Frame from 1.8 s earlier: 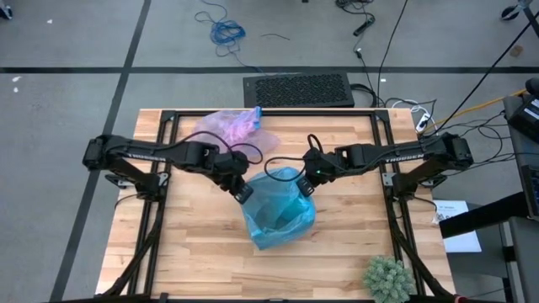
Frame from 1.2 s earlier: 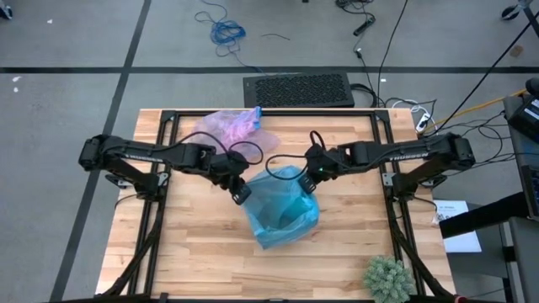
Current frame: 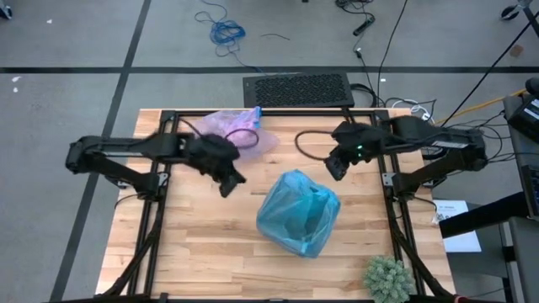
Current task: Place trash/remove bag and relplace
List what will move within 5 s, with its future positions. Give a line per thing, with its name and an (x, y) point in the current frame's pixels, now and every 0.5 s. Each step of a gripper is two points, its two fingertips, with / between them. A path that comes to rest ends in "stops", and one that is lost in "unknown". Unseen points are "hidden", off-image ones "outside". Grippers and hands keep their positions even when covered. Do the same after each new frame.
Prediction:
robot's left gripper: (244, 180)/(244, 181) (272, 177)/(272, 177) (290, 198)/(290, 198) (297, 193)/(297, 193) stops
robot's right gripper: (324, 161)/(329, 155) (327, 192)/(330, 187) (328, 232)/(330, 229) (324, 274)/(326, 264) (308, 257)/(308, 248) (302, 258)/(303, 255) (305, 267)/(305, 267) (306, 271)/(306, 271) (300, 265)/(300, 265) (298, 276)/(298, 270) (303, 287)/(302, 275)

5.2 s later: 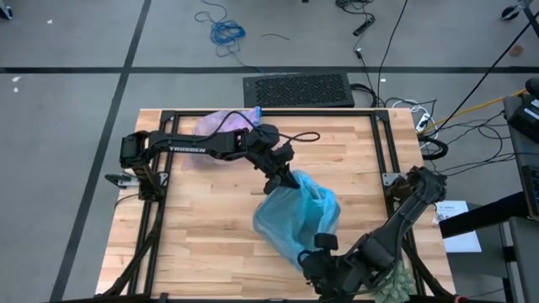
blue trash bag: (297, 217) (294, 217) (292, 216) (290, 216) (289, 216) (290, 217) (291, 218) (288, 218) (285, 218) stops
small gray trash bin: (295, 218) (292, 218) (290, 218) (288, 218) (288, 218) (289, 219) (290, 220) (286, 221) (282, 222) (282, 218) (283, 216)
robot's left gripper: (298, 189)/(298, 189) (299, 189)/(298, 189) (301, 187)/(301, 187) (301, 191)/(301, 192) (293, 191)/(293, 191) (271, 199)/(271, 199) (249, 204)/(249, 204) (245, 214)/(245, 214) (242, 209)/(242, 209) (241, 216)/(241, 216) (252, 213)/(252, 213)
robot's right gripper: (306, 283)/(306, 271) (304, 281)/(304, 269) (310, 258)/(310, 249) (299, 218)/(299, 218) (299, 209)/(299, 209) (304, 199)/(304, 199) (301, 210)/(301, 210) (289, 212)/(289, 212) (285, 211)/(285, 211) (272, 212)/(272, 212) (275, 217)/(275, 217)

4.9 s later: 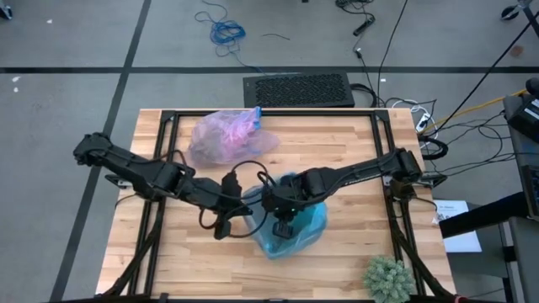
blue trash bag: (285, 215) (284, 213) (285, 210) (287, 207) (289, 204) (291, 202) stops
small gray trash bin: (283, 216) (283, 214) (284, 211) (286, 208) (288, 206) (290, 205) stops
robot's left gripper: (252, 214)/(252, 214) (252, 213)/(252, 213) (253, 211)/(253, 211) (253, 211)/(253, 211) (251, 212)/(251, 212) (252, 212)/(252, 212) (247, 207)/(247, 207) (247, 192)/(247, 192) (253, 193)/(253, 193) stops
robot's right gripper: (275, 215)/(275, 215) (279, 217)/(279, 217) (283, 218)/(283, 218) (286, 219)/(286, 219) (291, 218)/(291, 218) (281, 218)/(281, 217) (280, 217)/(282, 211) (279, 218)/(281, 211) (279, 219)/(281, 212) (279, 221)/(280, 214) (279, 220)/(281, 208)

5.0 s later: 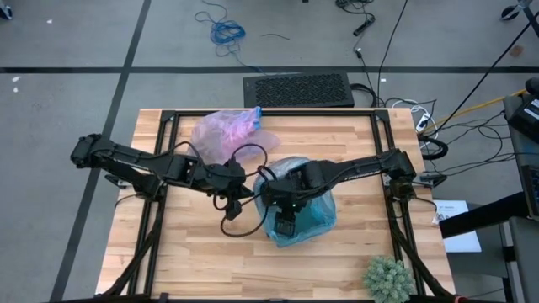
blue trash bag: (295, 201) (295, 201) (294, 203) (293, 206) (292, 209) (291, 210) (285, 208) (281, 208) (281, 218) (278, 213) (277, 210)
small gray trash bin: (293, 204) (293, 204) (293, 204) (291, 207) (291, 210) (290, 211) (285, 209) (281, 210) (278, 219) (277, 214) (276, 212)
robot's left gripper: (253, 194)/(253, 194) (253, 195)/(253, 195) (254, 195)/(254, 195) (254, 196)/(254, 196) (253, 197)/(253, 197) (254, 196)/(254, 196) (252, 192)/(252, 192) (248, 181)/(248, 181) (247, 184)/(247, 184) (247, 182)/(247, 182) (240, 173)/(240, 173)
robot's right gripper: (279, 220)/(281, 208) (292, 197)/(296, 187) (304, 170)/(305, 169) (312, 161)/(312, 161) (306, 174)/(306, 174) (307, 175)/(307, 175) (306, 179)/(306, 179) (308, 180)/(308, 180) (308, 181)/(308, 181) (310, 171)/(310, 171) (308, 191)/(308, 191)

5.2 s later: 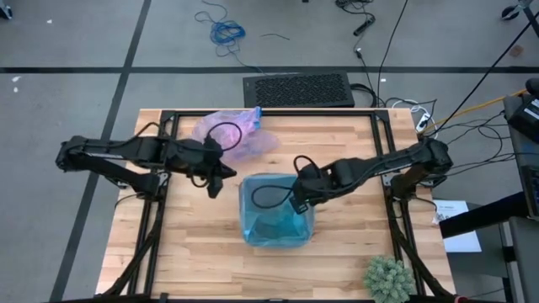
blue trash bag: (277, 210) (276, 211) (276, 212) (277, 212) (277, 213) (277, 213) (277, 213) (277, 213) (277, 210) (277, 199) (277, 188)
small gray trash bin: (276, 212) (276, 212) (276, 212) (276, 212) (276, 212) (276, 212) (276, 212) (276, 212) (276, 210) (276, 200) (276, 190)
robot's left gripper: (236, 173)/(236, 173) (243, 184)/(243, 184) (239, 180)/(239, 180) (246, 187)/(246, 187) (248, 189)/(248, 189) (227, 176)/(227, 176) (216, 163)/(216, 163) (233, 210)/(233, 210) (248, 209)/(248, 209) (249, 191)/(249, 191) (247, 177)/(247, 177)
robot's right gripper: (308, 196)/(308, 196) (307, 192)/(307, 192) (311, 188)/(311, 188) (311, 187)/(311, 187) (311, 187)/(311, 187) (319, 186)/(319, 186) (319, 187)/(319, 187) (321, 231)/(321, 231) (302, 229)/(302, 229) (300, 211)/(300, 211) (303, 201)/(303, 201)

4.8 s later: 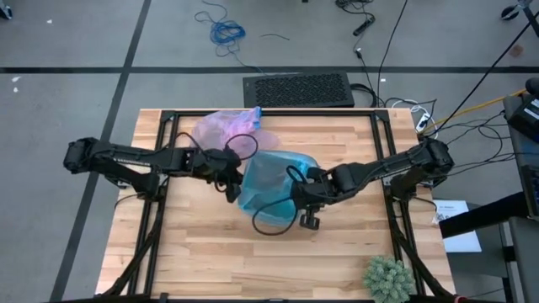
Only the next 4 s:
robot's left gripper: (249, 181)/(249, 181) (240, 172)/(240, 172) (226, 160)/(226, 160) (211, 145)/(211, 145) (194, 142)/(194, 142) (201, 145)/(201, 145) (204, 149)/(204, 149) stops
robot's right gripper: (300, 203)/(300, 203) (316, 199)/(316, 199) (324, 172)/(324, 172) (339, 152)/(339, 152) (367, 141)/(367, 141) (344, 153)/(344, 153) (339, 158)/(339, 158) stops

